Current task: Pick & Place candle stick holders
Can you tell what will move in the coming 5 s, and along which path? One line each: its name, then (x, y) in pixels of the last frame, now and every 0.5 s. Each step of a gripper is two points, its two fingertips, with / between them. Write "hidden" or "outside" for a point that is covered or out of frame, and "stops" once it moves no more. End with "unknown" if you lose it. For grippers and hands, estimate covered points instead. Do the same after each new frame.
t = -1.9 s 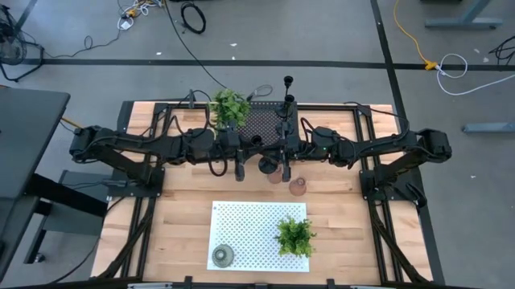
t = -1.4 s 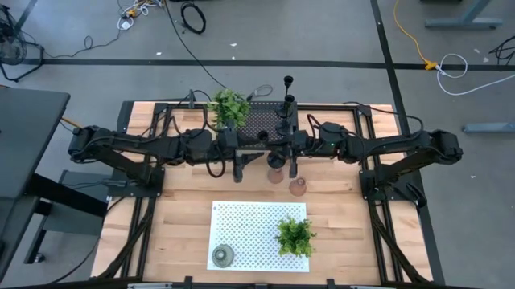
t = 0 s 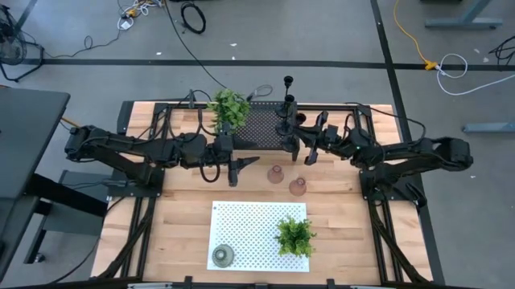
robot's right gripper: (292, 128)/(292, 128) (286, 127)/(286, 127) (286, 124)/(286, 124) (285, 125)/(286, 123) (285, 125)/(286, 123) (286, 126)/(288, 119) (289, 129)/(293, 119) (298, 145)/(300, 133) (306, 174)/(306, 163) (312, 188)/(313, 177) (309, 187)/(309, 177)

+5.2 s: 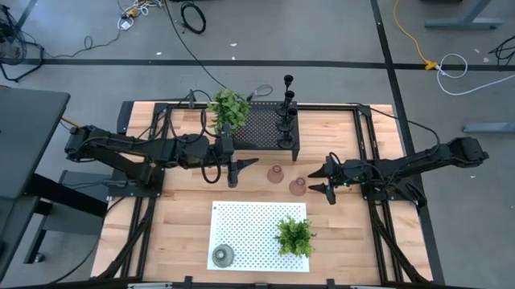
pink glass candle holder: (298, 186) (298, 186) (298, 186) (298, 186) (297, 187) (299, 185) (301, 171) (300, 157) (284, 161) (270, 162) (261, 161)
robot's right gripper: (307, 187)/(308, 177) (303, 189)/(304, 179) (300, 191)/(301, 180) (296, 190)/(297, 180) (293, 188)/(294, 184) (298, 185)/(298, 181) (301, 175)/(301, 170) (302, 156)/(303, 150) (284, 161)/(284, 155) (269, 162)/(269, 156) (259, 160)/(258, 154)

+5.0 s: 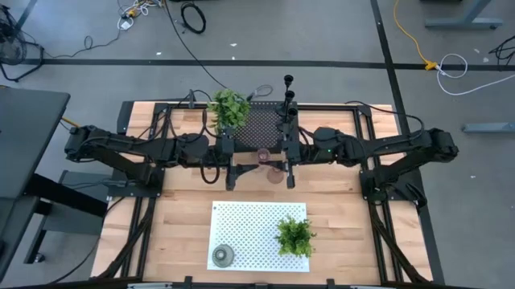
pink glass candle holder: (261, 161) (257, 158) (256, 158) (255, 158) (254, 157) (253, 155) (253, 153) (253, 153) (254, 156) (254, 159) (253, 160)

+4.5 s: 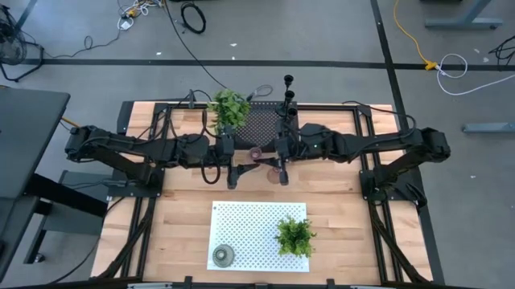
pink glass candle holder: (254, 159) (253, 160) (252, 160) (245, 161) (227, 177) (216, 206) (220, 222) (221, 229) stops
robot's left gripper: (257, 147)/(260, 164) (257, 150)/(259, 160) (257, 149)/(259, 160) (252, 148)/(254, 159) (230, 170)/(231, 181) (218, 197)/(219, 208) (221, 212)/(222, 223) (224, 218)/(223, 229) (226, 221)/(226, 232) (226, 217)/(226, 234) (229, 220)/(228, 236)
robot's right gripper: (254, 159)/(253, 154) (251, 160)/(251, 155) (252, 162)/(251, 154) (255, 168)/(255, 154) (265, 167)/(264, 154) (268, 164)/(268, 152) stops

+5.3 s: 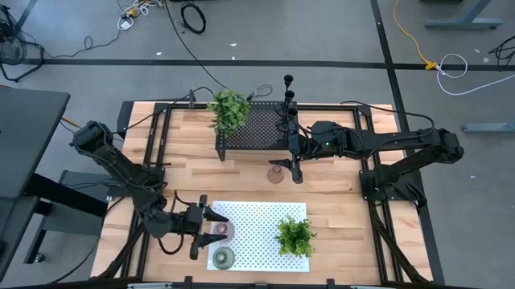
pink glass candle holder: (275, 174) (275, 174) (275, 174) (275, 174) (275, 174) (275, 174) (273, 174) (272, 174) (256, 174) stops
robot's left gripper: (229, 221)/(228, 237) (229, 217)/(228, 233) (223, 192)/(228, 207) (225, 186)/(230, 200) (226, 185)/(232, 199) (226, 185)/(232, 199) (226, 185)/(232, 199) (226, 185)/(232, 199) (226, 185)/(232, 199) (226, 185)/(232, 199) (217, 177)/(224, 188)
robot's right gripper: (268, 162)/(268, 149) (271, 163)/(271, 151) (285, 165)/(286, 154) (283, 168)/(285, 158) (283, 171)/(286, 161) (280, 172)/(282, 163) (275, 175)/(277, 165) (272, 175)/(274, 166) (274, 170)/(274, 169) (275, 177)/(276, 176) (284, 179)/(284, 178)

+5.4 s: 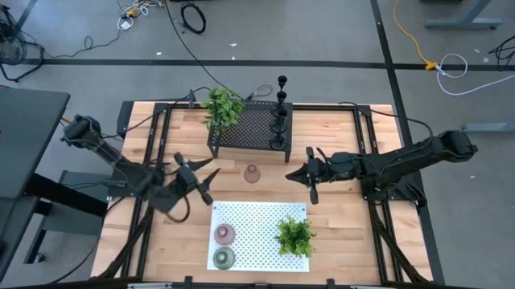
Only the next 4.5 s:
robot's left gripper: (214, 159)/(220, 167) (210, 161)/(215, 168) (216, 158)/(221, 165) (226, 161)/(230, 168) (238, 165)/(241, 173) (246, 166)/(248, 174) (247, 164)/(250, 172) (251, 166)/(254, 174) (256, 166)/(259, 173) (257, 167)/(259, 173)

